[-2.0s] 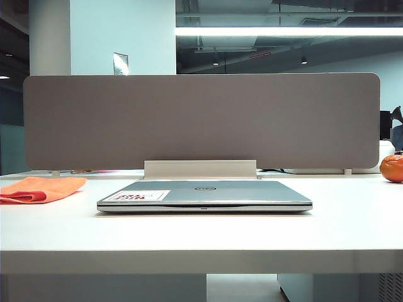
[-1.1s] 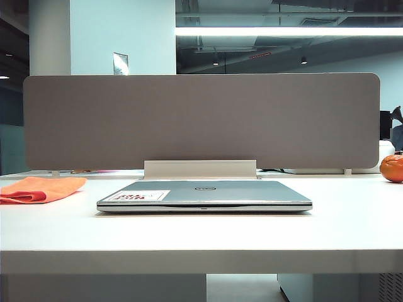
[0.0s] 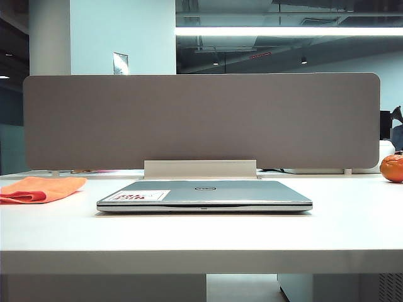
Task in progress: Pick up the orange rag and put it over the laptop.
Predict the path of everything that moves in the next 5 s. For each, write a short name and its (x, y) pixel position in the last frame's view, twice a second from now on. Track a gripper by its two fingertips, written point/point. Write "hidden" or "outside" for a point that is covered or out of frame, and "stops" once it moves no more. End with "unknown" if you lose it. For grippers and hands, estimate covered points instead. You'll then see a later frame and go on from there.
robot's left gripper: outside outside outside outside outside (11, 89)/(13, 88) (1, 131)/(2, 130) outside/(9, 144) outside outside outside/(15, 184)

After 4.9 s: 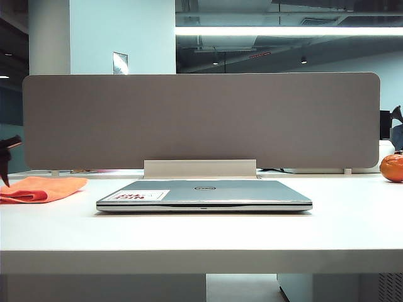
orange rag: (41, 190) (49, 181) (57, 168) (117, 138) (182, 126) (207, 143) (207, 173) (199, 178) (195, 180) (196, 183) (196, 183)
robot's left gripper: outside/(9, 184) (9, 193)/(12, 192) (45, 145)/(47, 145) (110, 101)/(111, 100) (182, 96)/(183, 95) (203, 108)/(204, 107) (202, 148)/(203, 148) (178, 161)/(179, 161) (158, 167)/(185, 163) (128, 118)/(142, 117) (105, 66)/(106, 66)

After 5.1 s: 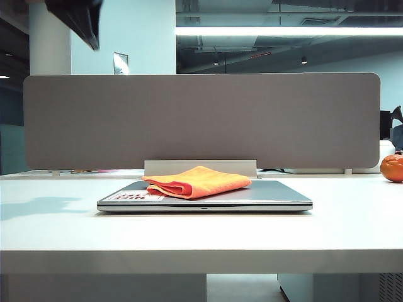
robot's left gripper: (99, 52)/(100, 52) outside outside outside outside outside outside outside stops

